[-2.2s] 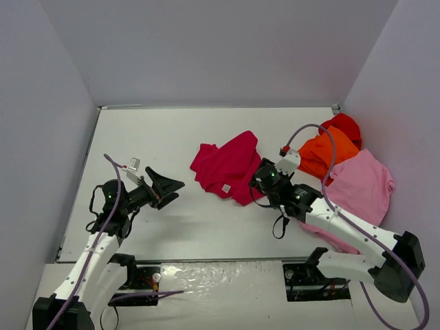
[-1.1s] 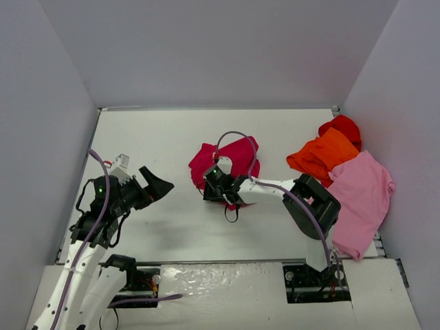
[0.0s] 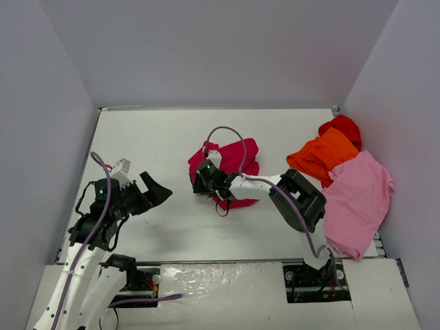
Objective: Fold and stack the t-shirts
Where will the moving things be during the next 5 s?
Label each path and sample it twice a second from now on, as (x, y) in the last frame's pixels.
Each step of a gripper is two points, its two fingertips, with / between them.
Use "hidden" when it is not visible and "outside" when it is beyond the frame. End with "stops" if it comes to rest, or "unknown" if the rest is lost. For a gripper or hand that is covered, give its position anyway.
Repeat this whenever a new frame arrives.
crimson t-shirt: (226, 171) (233, 167) (237, 167) stops
left gripper: (173, 192)/(144, 172) (173, 190)/(144, 171) (172, 190)/(143, 171) (172, 190)/(144, 170) (173, 190)/(146, 169) (173, 191)/(147, 169) (174, 192)/(148, 170) (182, 187)/(161, 163) (204, 177)/(192, 151) (205, 171)/(197, 145) (205, 172)/(198, 147)
right gripper: (194, 192)/(198, 180) (220, 199)/(224, 188) (221, 194)/(225, 185) (219, 196)/(223, 184) (215, 198)/(220, 182) (216, 199)/(219, 185) (217, 199)/(220, 191) (220, 197)/(222, 194) (228, 189)/(230, 186) (236, 182)/(238, 179) (243, 153)/(245, 150)

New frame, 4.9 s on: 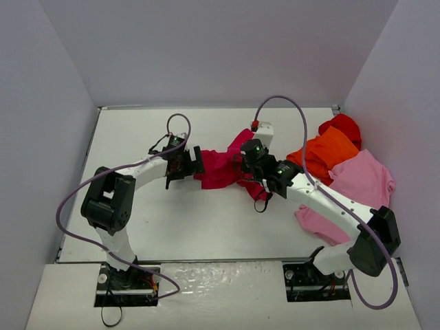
crimson t-shirt: (237, 166) (238, 159) (241, 135) (286, 127) (310, 122) (278, 119) (281, 128) (298, 142) (314, 156) (321, 163) (316, 161)
left gripper: (204, 172)/(197, 146) (207, 174)/(200, 148) (210, 171)/(201, 146) (220, 170)/(208, 145) (235, 172)/(219, 146) (241, 174)/(228, 188) (242, 163)/(234, 180) (254, 162)/(249, 179) (267, 162)/(265, 177) (275, 165)/(275, 178) (279, 173)/(278, 181)
right gripper: (241, 168)/(243, 164) (246, 114)/(248, 109) (269, 67)/(272, 63) (299, 40)/(302, 36) (313, 23)/(316, 19) (306, 35)/(309, 30) (305, 48)/(308, 44) (325, 67)/(328, 63) (345, 86)/(349, 82) (354, 97)/(357, 93) (349, 98)/(352, 94)

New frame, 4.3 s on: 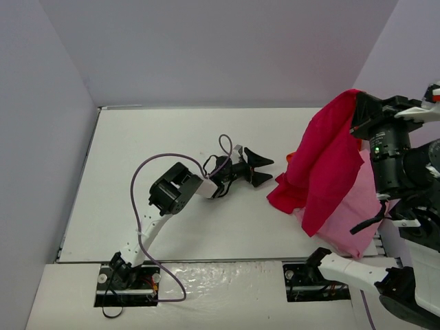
crimson t-shirt: (323, 164) (318, 162) (313, 159) (309, 158) (315, 161) (307, 165) (299, 167) (302, 165) (297, 159) (298, 163) (297, 172)
left gripper: (274, 162)/(273, 177) (277, 169)/(277, 180) (281, 177)/(280, 183) (282, 182)/(282, 184) (274, 172)/(273, 182) (282, 175)/(281, 195) (280, 179)/(278, 198) (272, 173)/(271, 191) (267, 164)/(267, 187) (276, 175)/(269, 196) (281, 177)/(276, 195)
right gripper: (356, 96)/(360, 92) (351, 98)/(354, 94) (346, 99)/(349, 95) (342, 101)/(345, 97) (354, 106)/(357, 102) (330, 110)/(333, 106) (310, 112)/(313, 108) (324, 110)/(328, 107) (321, 105)/(324, 101) (324, 109)/(327, 105) (318, 120)/(321, 116)

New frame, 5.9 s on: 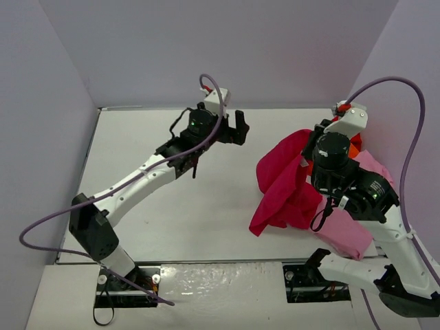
crimson t-shirt: (287, 183) (274, 168) (239, 131) (218, 117) (228, 148) (236, 175) (234, 175) stops
left gripper: (239, 111)/(249, 128) (221, 111)/(231, 129) (208, 119)/(219, 137) (201, 127)/(211, 146) (202, 133)/(209, 157) (198, 137)/(203, 164) (181, 133)/(189, 158) (179, 135)/(188, 158) (177, 143)/(183, 157) (177, 153)/(178, 157) (173, 150)/(172, 152)
right gripper: (309, 135)/(313, 131) (294, 115)/(297, 111) (285, 83)/(288, 79) (281, 75)/(283, 71) (284, 118)/(286, 114) (286, 155)/(288, 151) (285, 159)/(287, 156) (285, 161)/(287, 158) (285, 162)/(287, 158) (285, 165)/(287, 161) (284, 171)/(286, 167)

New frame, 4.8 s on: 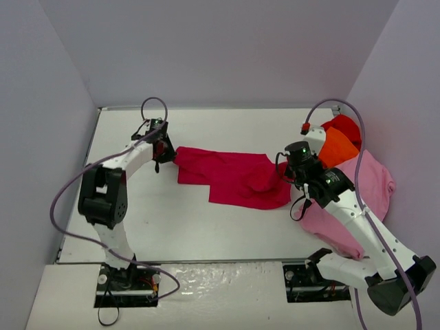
crimson t-shirt: (235, 176) (229, 177) (228, 178) (229, 179) (229, 179) (229, 179) (229, 179) (230, 179) (231, 177) (223, 167) (228, 146)
left gripper: (175, 153)/(176, 156) (169, 145)/(168, 148) (168, 144)/(167, 146) (168, 148)/(167, 152) (168, 148)/(167, 153) (168, 149)/(167, 153) (168, 149)/(167, 153) (168, 149)/(168, 153) (160, 143)/(159, 146) (122, 126)/(120, 130) (100, 116)/(98, 120)
right gripper: (285, 167)/(287, 163) (283, 176)/(285, 172) (260, 179)/(267, 155) (222, 184)/(221, 158) (221, 174)/(219, 149) (226, 180)/(224, 156) (229, 177)/(228, 160) (233, 174)/(232, 164) (252, 156)/(253, 151) (297, 133)/(299, 129) (335, 112)/(338, 108)

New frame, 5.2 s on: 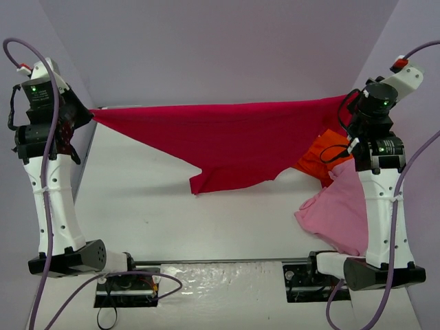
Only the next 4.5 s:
crimson t-shirt: (232, 137) (239, 140) (241, 165) (243, 170) (244, 175) (243, 196) (235, 185) (221, 166) (210, 153) (210, 153)
left gripper: (93, 113)/(92, 117) (79, 111)/(79, 116) (67, 114)/(67, 119) (64, 122)/(65, 127) (61, 141)/(62, 146) (75, 145)/(78, 150) (112, 124)/(119, 135) (108, 111)/(124, 133) (107, 103)/(130, 132) (119, 113)/(144, 139)
right gripper: (348, 105)/(351, 100) (385, 90)/(389, 86) (396, 96)/(400, 92) (406, 111)/(410, 107) (418, 135)/(422, 131) (389, 130)/(393, 126) (317, 115)/(321, 105) (271, 133)/(277, 113) (229, 157)/(234, 129) (213, 182)/(213, 159)

